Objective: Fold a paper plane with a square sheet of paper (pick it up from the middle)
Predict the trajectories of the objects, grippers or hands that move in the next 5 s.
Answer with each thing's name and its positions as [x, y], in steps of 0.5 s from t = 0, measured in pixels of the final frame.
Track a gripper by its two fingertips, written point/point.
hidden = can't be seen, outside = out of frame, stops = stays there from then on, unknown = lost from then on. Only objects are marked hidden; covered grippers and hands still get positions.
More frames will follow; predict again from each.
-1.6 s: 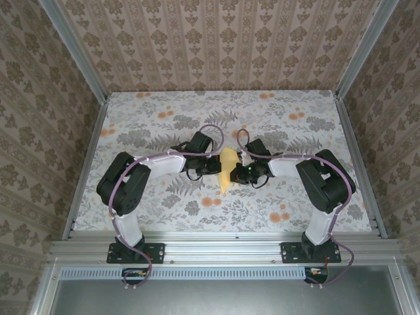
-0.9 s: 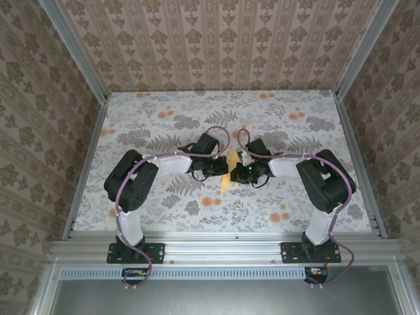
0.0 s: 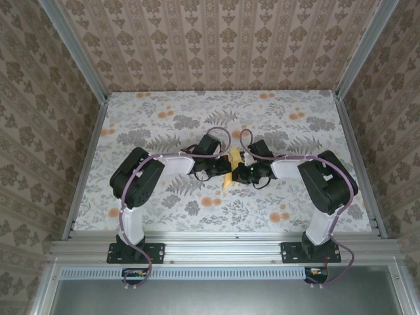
yellow folded paper plane: [233, 165] [234, 165] [234, 165] [235, 165] [236, 165] [237, 165] [237, 165] [238, 165] [239, 167] [240, 168] [240, 171]
robot's left gripper: [230, 170]/[230, 170] [230, 171]/[230, 171] [230, 171]/[230, 171] [231, 170]/[231, 170] [232, 170]/[232, 169] [233, 171]/[233, 171] [234, 172]/[234, 172] [234, 172]/[234, 172] [234, 174]/[236, 174] [235, 175]/[238, 175] [235, 178]/[236, 178]
robot's right gripper: [231, 179]/[232, 179] [236, 174]/[236, 175] [235, 174]/[236, 174] [235, 174]/[236, 174] [235, 174]/[236, 174] [235, 173]/[236, 174] [237, 171]/[238, 172] [242, 161]/[244, 162] [240, 158]/[242, 160] [241, 158]/[243, 159] [237, 163]/[239, 164]

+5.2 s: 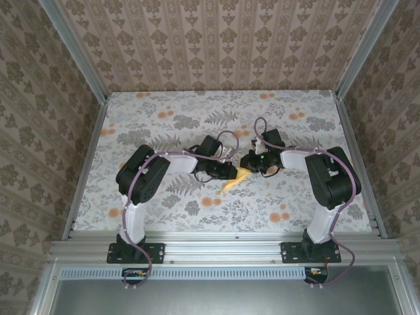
robot's left gripper: [236, 178]/[237, 178] [236, 177]/[238, 177] [232, 180]/[234, 180] [230, 185]/[232, 185] [230, 186]/[232, 186] [231, 186]/[232, 187] [231, 187]/[233, 187] [231, 187]/[232, 187] [227, 190]/[229, 191] [225, 194]/[226, 194] [221, 199]/[222, 199]
robot's right gripper: [239, 166]/[240, 167] [242, 172]/[243, 172] [242, 172]/[243, 172] [242, 172]/[243, 172] [242, 172]/[243, 172] [242, 172]/[243, 173] [235, 173]/[236, 174] [235, 177]/[235, 177] stops

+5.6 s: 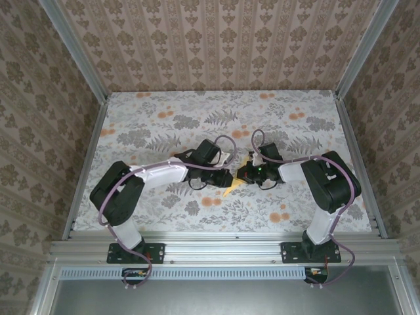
robot's left gripper: [230, 183]/[231, 184] [231, 187]/[232, 188] [230, 188]/[231, 188] [230, 188]/[231, 188] [230, 186]/[231, 187] [229, 185]/[229, 186] [228, 185]/[228, 186] [226, 189]/[227, 190] [224, 183]/[231, 186] stops
robot's right gripper: [236, 177]/[236, 177] [235, 177]/[236, 177] [238, 170]/[238, 170] [235, 171]/[235, 171] [237, 167]/[237, 168] [242, 161]/[242, 161] [246, 155]/[246, 155] [255, 148]/[256, 149] [257, 157]/[261, 160] [256, 170]/[262, 175] [252, 173]/[257, 178]

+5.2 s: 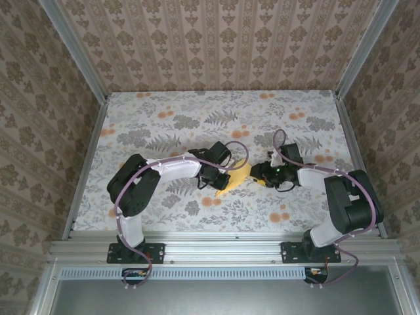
robot's left gripper: [222, 185]/[223, 185] [221, 185]/[222, 185] [221, 187]/[221, 187] [222, 186]/[222, 186] [222, 185]/[223, 185] [223, 183]/[224, 184] [223, 183]/[224, 183] [216, 180]/[222, 180] [209, 179]/[216, 180] stops
robot's right gripper: [248, 175]/[254, 179] [235, 177]/[241, 183] [228, 180]/[235, 186] [225, 178]/[231, 183] [227, 180]/[230, 184] [226, 182]/[228, 185] [227, 183]/[229, 184] [236, 176]/[236, 176] [240, 182]/[241, 182] [238, 186]/[241, 185] [234, 185]/[239, 184]

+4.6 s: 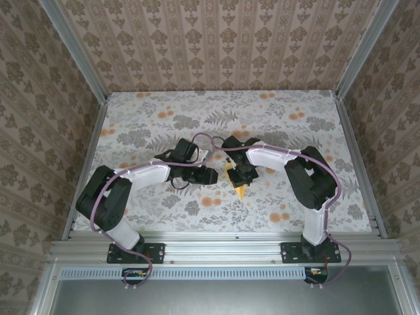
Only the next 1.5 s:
robot's left gripper: [209, 180]/[217, 180] [208, 179]/[217, 180] [195, 165]/[210, 170] [142, 152]/[165, 155]
robot's right gripper: [237, 186]/[241, 185] [234, 185]/[239, 183] [233, 170]/[242, 167] [257, 156]/[276, 153]

